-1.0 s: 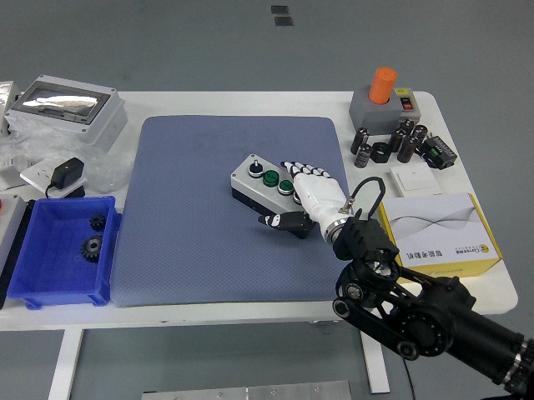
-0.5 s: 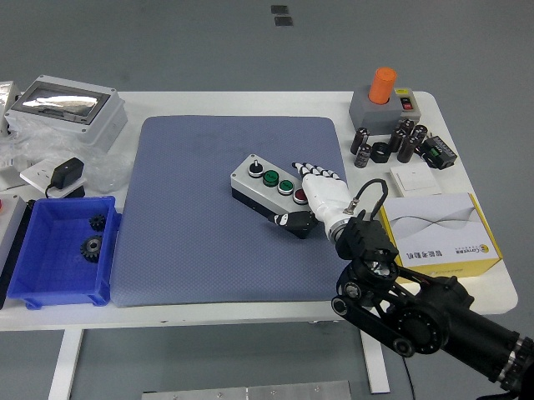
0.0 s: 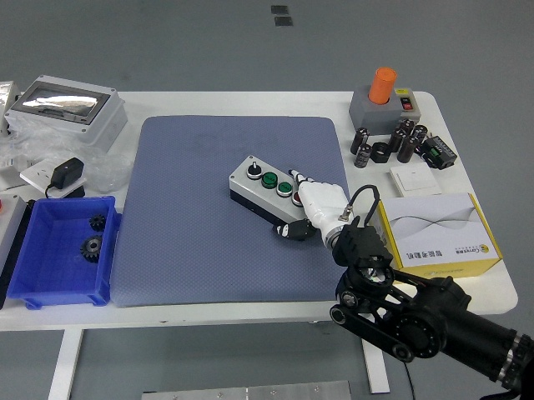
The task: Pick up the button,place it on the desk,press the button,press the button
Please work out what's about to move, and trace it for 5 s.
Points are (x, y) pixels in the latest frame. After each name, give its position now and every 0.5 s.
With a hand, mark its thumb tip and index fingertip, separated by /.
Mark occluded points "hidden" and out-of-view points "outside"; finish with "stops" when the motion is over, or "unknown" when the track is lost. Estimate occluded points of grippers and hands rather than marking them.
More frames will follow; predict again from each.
grey push-button control box: (272, 198) (279, 188) (272, 187) (260, 187) (224, 228) (220, 237) (222, 237) stops
white five-fingered robot hand: (274, 228)/(290, 172) (282, 217)/(297, 160) (278, 215)/(291, 166) (267, 216)/(279, 166) (239, 254)/(236, 201) (235, 262)/(230, 209) (238, 262)/(232, 210) (240, 262)/(234, 210) (239, 261)/(231, 209) (243, 260)/(234, 208) (248, 252)/(250, 198)

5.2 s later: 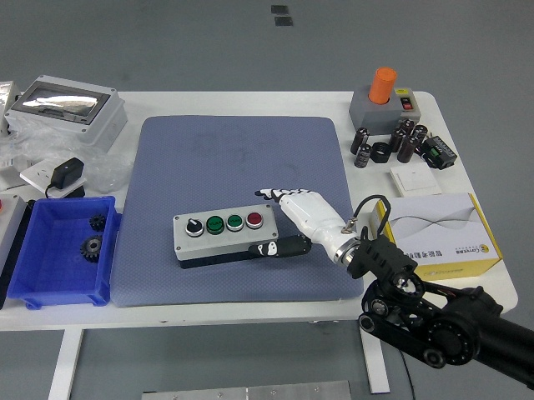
white five-fingered robot hand: (249, 249)/(256, 193) (253, 251)/(259, 195) (254, 257)/(258, 201) (274, 213)/(280, 158) (281, 195)/(284, 153) (257, 216)/(260, 206) (256, 227)/(255, 218) (257, 207)/(251, 199) (288, 149)/(282, 139) (347, 126)/(347, 107) (372, 133)/(374, 110)

